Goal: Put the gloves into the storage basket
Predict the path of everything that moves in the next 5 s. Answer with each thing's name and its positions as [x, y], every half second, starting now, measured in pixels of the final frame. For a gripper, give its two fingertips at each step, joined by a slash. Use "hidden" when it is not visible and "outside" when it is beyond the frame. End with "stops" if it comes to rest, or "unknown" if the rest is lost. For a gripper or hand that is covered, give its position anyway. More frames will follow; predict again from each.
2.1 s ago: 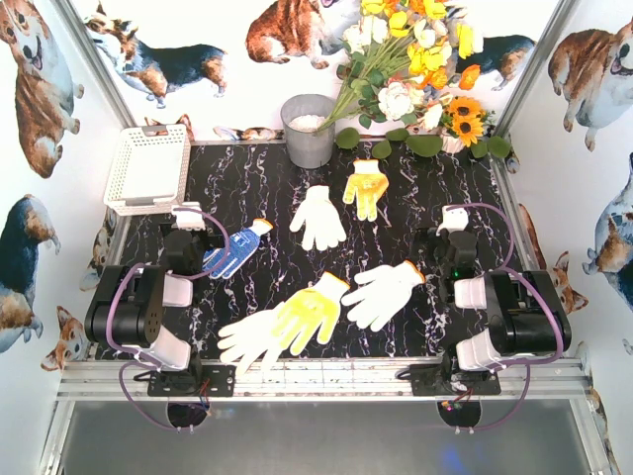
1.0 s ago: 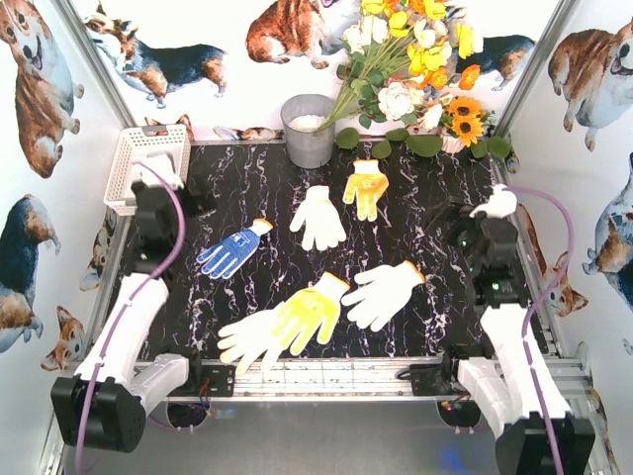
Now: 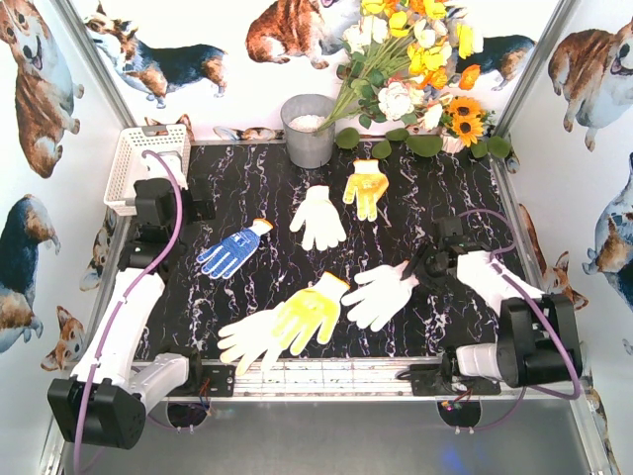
white glove with blue dotted palm: [382, 294] [377, 294] [377, 273] [343, 255] [323, 264] [329, 256] [328, 264] [328, 253] [343, 252] [367, 269] [365, 271]
robot's left gripper: [171, 199]/[208, 195] [175, 201]/[211, 197] [211, 195]/[243, 198] [292, 219]/[309, 231] [318, 227]/[320, 242] [318, 227]/[315, 246] [323, 240]/[324, 249] [326, 238]/[326, 238] [356, 200]/[356, 200] [357, 299]/[370, 318] [346, 289]/[357, 296]
robot's right gripper: [403, 278]/[417, 287] [403, 280]/[404, 281] [383, 250]/[383, 250] [347, 236]/[347, 236] [332, 245]/[332, 245] [333, 243]/[333, 243] [331, 248]/[331, 248] [343, 243]/[363, 242] [400, 226]/[432, 234] [394, 230]/[424, 238] [376, 261]/[385, 264]

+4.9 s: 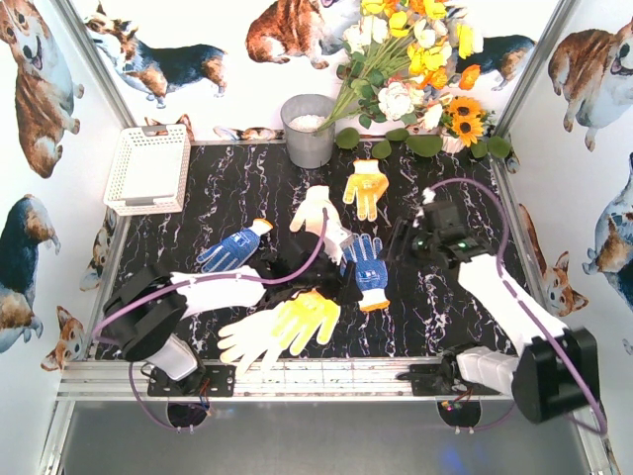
white glove with blue dotted palm: [366, 271] [363, 271] [357, 272] [339, 290] [336, 297] stops
white glove with blue dotted palm: [234, 249] [234, 249] [234, 249] [234, 249] [234, 249] [234, 249] [230, 247] [221, 244] [205, 241] [240, 226] [307, 238]
white glove with yellow palm: [310, 314] [307, 315] [275, 320] [257, 319] [251, 319] stops
cream glove: [257, 337] [257, 337] [239, 341] [234, 348] stops
robot's left gripper: [349, 286]/[361, 295] [334, 295]/[344, 297] [294, 293]/[305, 293] [254, 294]/[270, 291] [240, 257]/[264, 249] [261, 256]/[274, 234] [260, 243]/[264, 223] [244, 237]/[245, 234] [219, 228]/[219, 228] [241, 212]/[241, 212] [311, 231]/[311, 231]
robot's right gripper: [379, 256]/[393, 260] [367, 275]/[374, 278] [361, 290]/[368, 292] [342, 311]/[349, 312] [340, 308]/[355, 310] [347, 280]/[368, 283] [356, 274]/[377, 279] [358, 275]/[379, 280] [360, 275]/[381, 280] [347, 273]/[369, 278] [323, 261]/[345, 250]

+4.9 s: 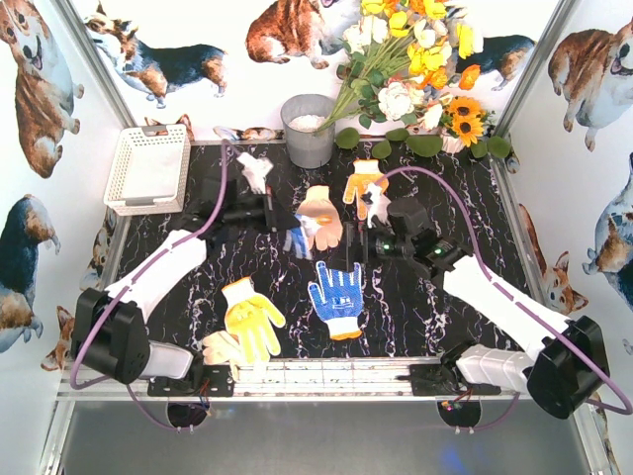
white glove with blue dotted palm: [304, 232] [317, 256] [332, 260] [336, 260] [335, 254] [332, 248] [329, 244] [322, 255] [311, 272] [308, 276] [320, 246]
robot's left gripper: [301, 223]/[301, 223] [321, 247]/[321, 247] [315, 243]/[320, 245] [302, 227]/[316, 231] [321, 232]/[340, 250] [337, 232]/[354, 247] [343, 236]/[343, 236] [312, 234]/[312, 234] [311, 259]/[311, 259] [311, 259]/[311, 259] [317, 230]/[317, 230]
robot's right gripper: [326, 264]/[348, 258] [328, 256]/[353, 238] [341, 249]/[341, 249] [349, 267]/[349, 267] [342, 241]/[342, 241] [349, 234]/[349, 234] [353, 225]/[362, 241] [344, 237]/[366, 229] [330, 261]/[342, 233] [320, 257]/[321, 255] [327, 227]/[327, 227]

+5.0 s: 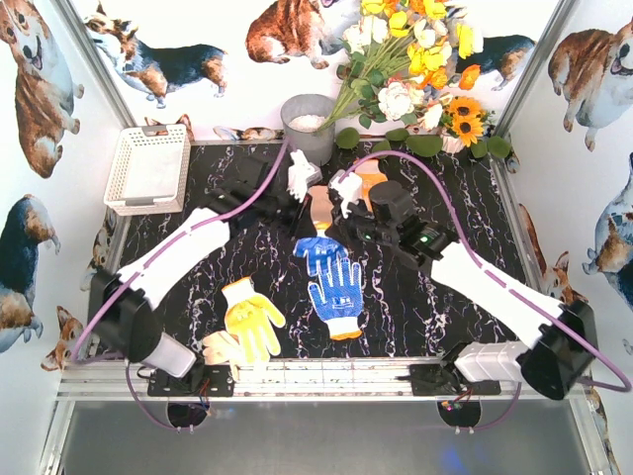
white glove with blue dotted palm: [319, 248] [327, 212] [333, 251] [338, 272] [340, 284] stops
robot's left gripper: [316, 233]/[316, 233] [326, 201]/[326, 201] [333, 253]/[333, 253] [332, 276]/[332, 276] [325, 270]/[341, 280] [316, 281]/[332, 278] [311, 282]/[324, 277] [314, 281]/[322, 277] [317, 278]/[323, 275] stops
robot's right gripper: [326, 230]/[326, 229] [337, 200]/[337, 199] [337, 251]/[337, 251] [338, 274]/[339, 274] [333, 277]/[347, 271] [354, 281]/[367, 287] [359, 290]/[367, 296] [356, 288]/[361, 292] stops

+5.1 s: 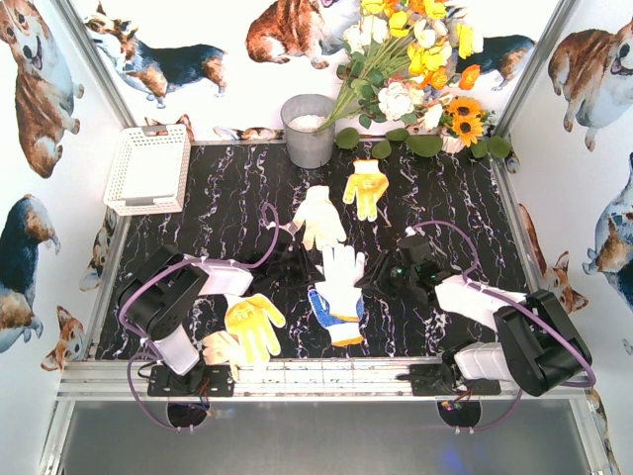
white glove with blue dotted palm: [340, 282] [340, 282] [340, 283] [339, 285] [338, 287] [338, 291] [338, 297] stops
robot's left gripper: [320, 280]/[323, 279] [320, 281]/[321, 280] [320, 281]/[320, 281] [317, 277]/[317, 277] [314, 278]/[314, 278] [316, 284]/[316, 284] [318, 297]/[318, 297] [315, 301]/[319, 299] [312, 309]/[325, 305] [328, 331]/[338, 328] [332, 330]/[340, 328]
robot's right gripper: [357, 284]/[362, 288] [358, 288]/[364, 292] [359, 292]/[360, 292] [358, 287]/[358, 287] [359, 291]/[359, 291] [360, 296]/[360, 296] [362, 303]/[362, 303] [361, 310]/[361, 310] [358, 300]/[367, 304] [361, 325]/[369, 329] [360, 333]/[369, 337]

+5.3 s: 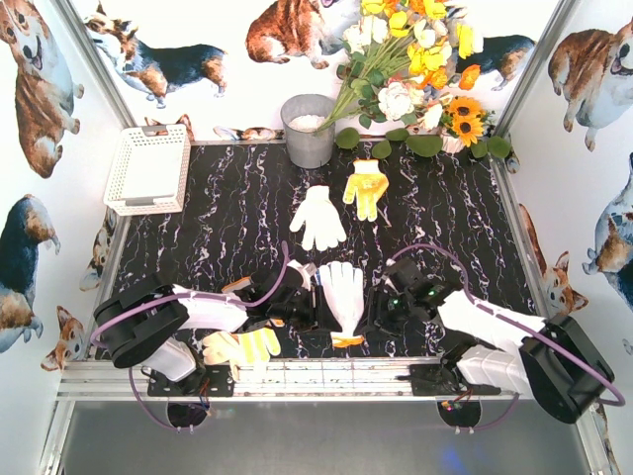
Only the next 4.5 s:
white glove with blue dotted palm: [338, 307] [338, 307] [337, 308] [336, 309] [335, 308] [333, 307] [331, 307] [324, 308] stops
white glove with blue dotted palm: [341, 301] [342, 301] [341, 303] [338, 305] [337, 304] [335, 303] [333, 303] [325, 305] stops
robot's left gripper: [332, 332]/[341, 330] [337, 333]/[344, 331] [338, 341]/[339, 341] [332, 343]/[333, 343] [312, 326]/[333, 322] [324, 309]/[334, 308] [324, 314]/[330, 314] [314, 309]/[332, 308] [313, 251]/[328, 250] [313, 263]/[324, 264]
robot's right gripper: [355, 333]/[365, 338] [355, 335]/[362, 338] [356, 334]/[362, 337] [356, 334]/[362, 337] [356, 310]/[369, 315] [352, 302]/[359, 307] [351, 301]/[357, 304] [350, 289]/[357, 293] [350, 287]/[356, 291] [347, 285]/[352, 288]

